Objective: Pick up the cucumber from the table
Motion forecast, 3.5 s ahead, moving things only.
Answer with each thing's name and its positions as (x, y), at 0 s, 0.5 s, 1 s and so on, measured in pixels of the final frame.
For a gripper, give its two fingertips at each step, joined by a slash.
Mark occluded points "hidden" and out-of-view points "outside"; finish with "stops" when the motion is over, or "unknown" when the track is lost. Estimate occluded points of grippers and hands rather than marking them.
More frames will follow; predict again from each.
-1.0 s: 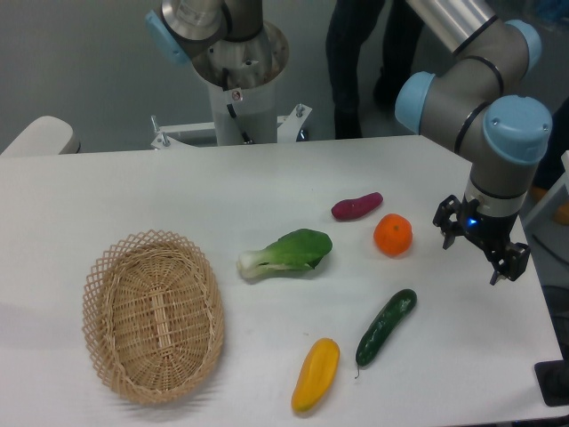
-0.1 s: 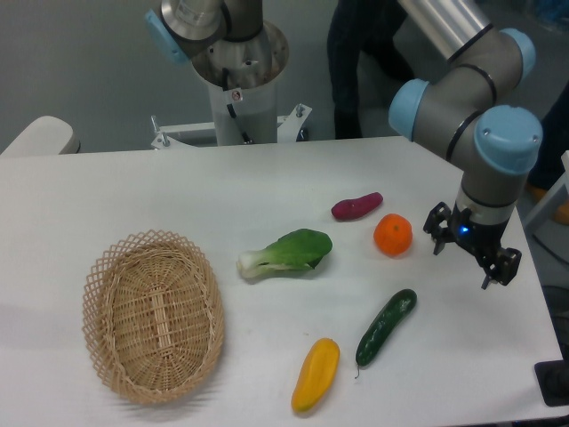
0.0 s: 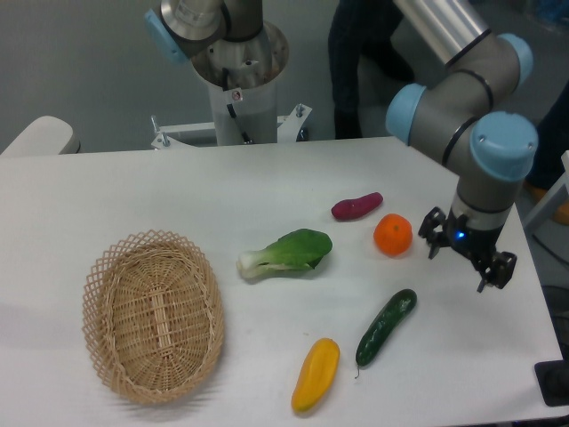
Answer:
dark green cucumber: (386, 326) (386, 326) (386, 326) (386, 326) (385, 330) (407, 318) (429, 278) (445, 249)
gripper: (482, 284)/(437, 254) (451, 309)/(404, 287) (425, 320)/(380, 298) (414, 322)/(371, 300) (398, 318)/(387, 312) (416, 310)/(410, 306) (440, 262)/(434, 257) (464, 234)/(457, 229)

